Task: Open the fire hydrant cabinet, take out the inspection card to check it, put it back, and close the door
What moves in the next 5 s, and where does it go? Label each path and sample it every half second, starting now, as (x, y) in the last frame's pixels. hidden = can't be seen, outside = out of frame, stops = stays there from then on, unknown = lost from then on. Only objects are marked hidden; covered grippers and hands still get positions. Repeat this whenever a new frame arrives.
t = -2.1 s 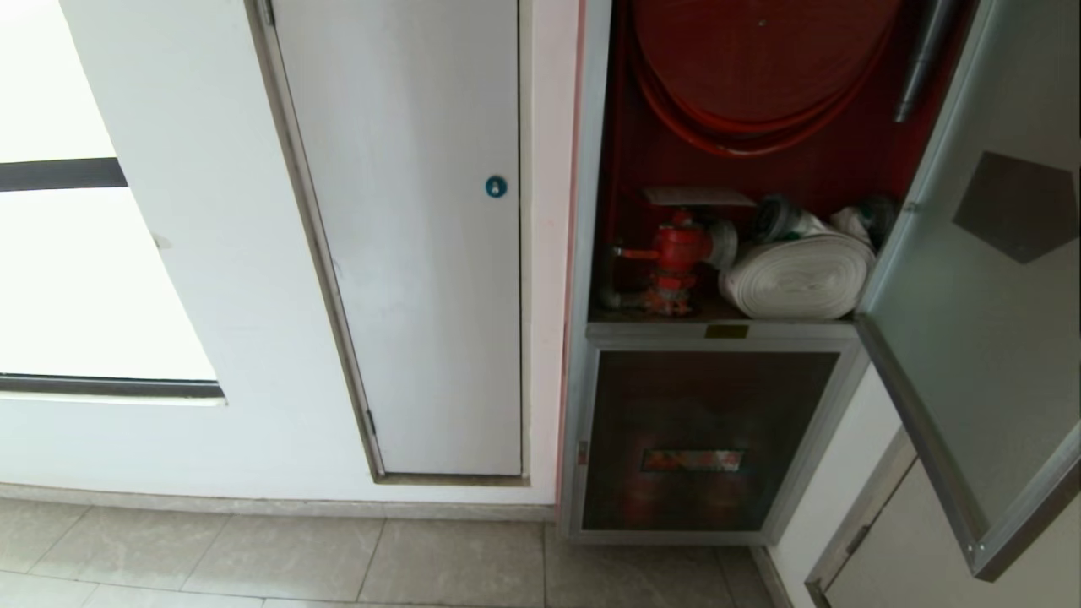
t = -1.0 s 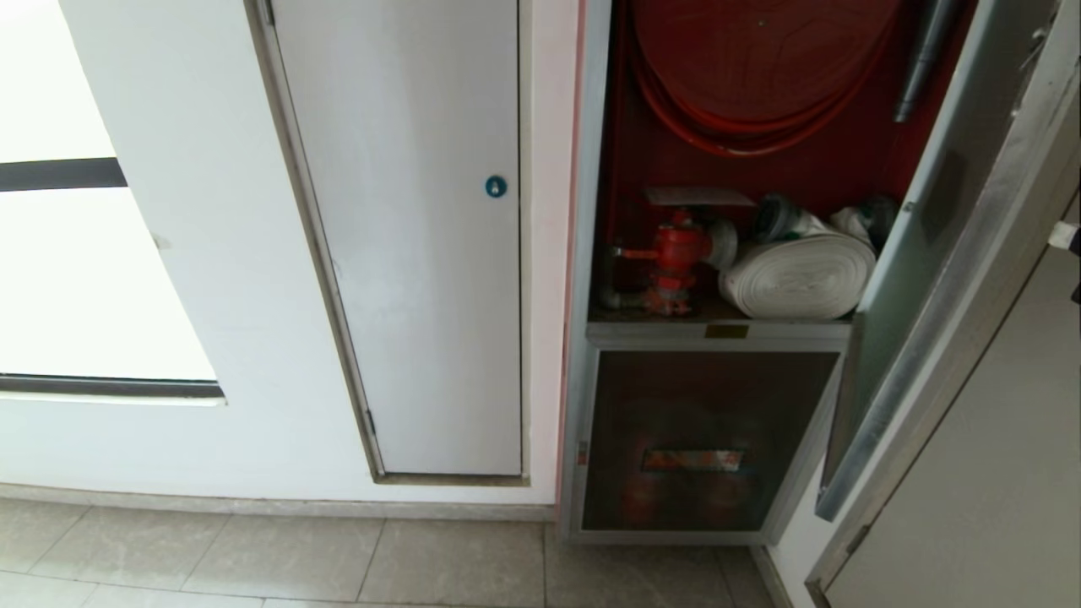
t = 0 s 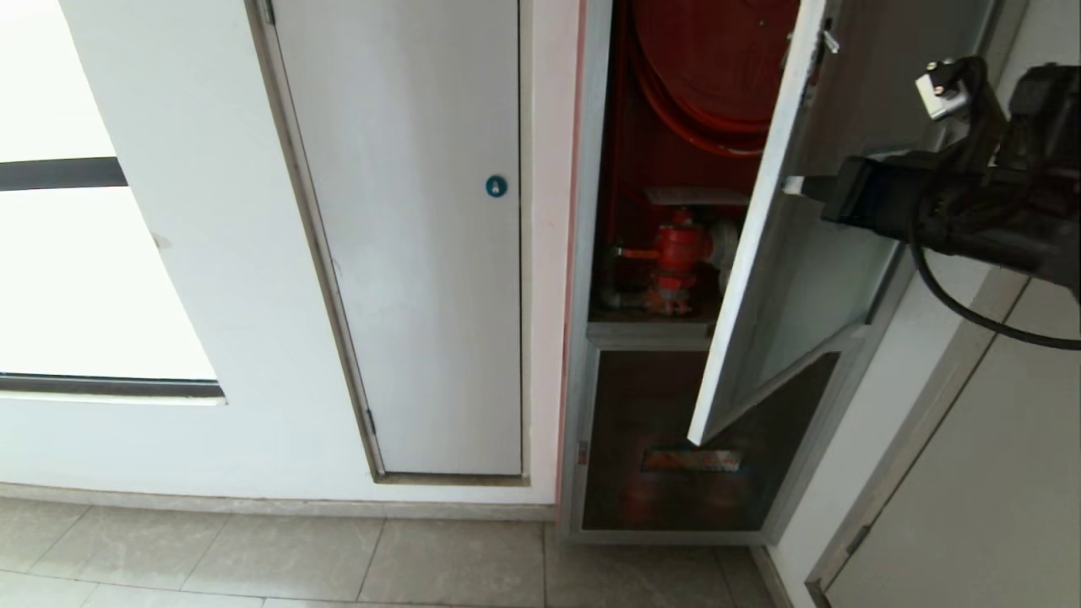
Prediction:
metal-framed glass cabinet door: (833, 179) (815, 174) (809, 172) stops
robot's right gripper: (816, 185) (738, 172) (716, 189) (742, 212) (865, 238) outside outside stops

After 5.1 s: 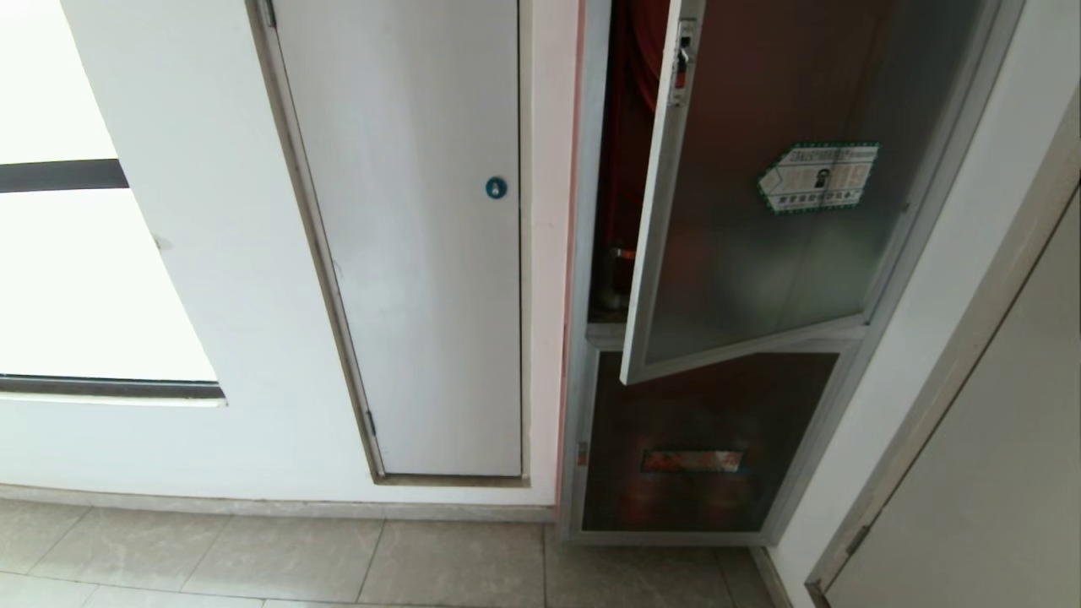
metal-framed glass cabinet door: (801, 169) (830, 177) (870, 196) (905, 244) (944, 324) (992, 449) (1020, 524) stops

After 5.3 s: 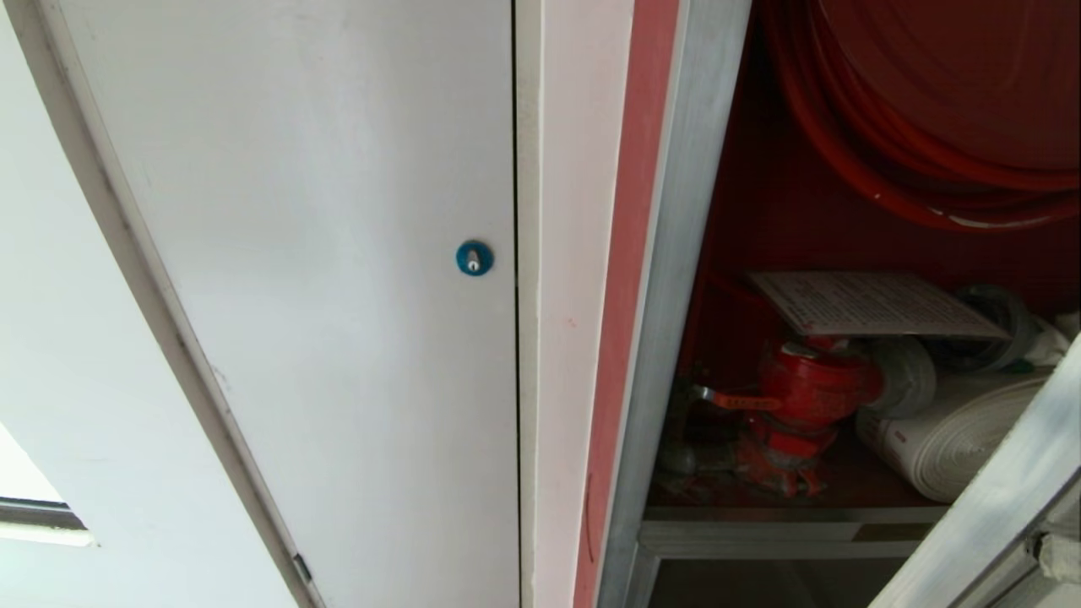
metal-framed glass cabinet door: (1020, 524) (964, 378) (921, 312) (900, 295) (894, 291) (885, 285) (879, 279) stops
robot's right gripper: outside (966, 448) (848, 401) (796, 377) (773, 375) (747, 347) (724, 337) (716, 314) (731, 300) (742, 292) (782, 292)

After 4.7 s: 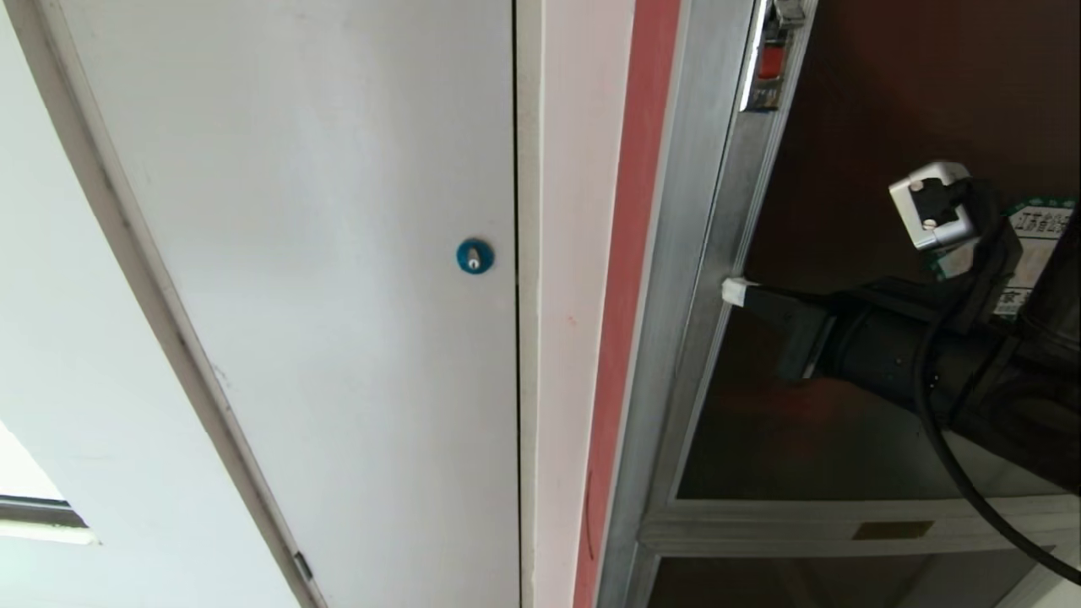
robot's right gripper: (748, 292) (816, 262) (884, 137) outside outside outside outside outside outside (806, 34) (813, 38)

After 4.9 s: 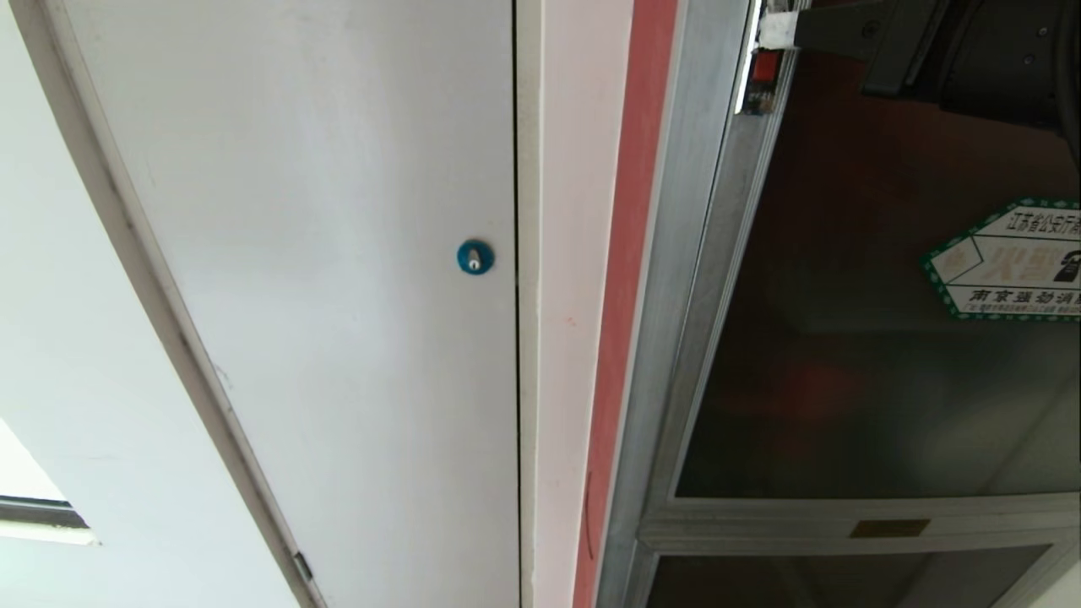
robot's right gripper: (811, 37) (808, 48) (801, 62) (797, 71) (847, 34) outside outside stops

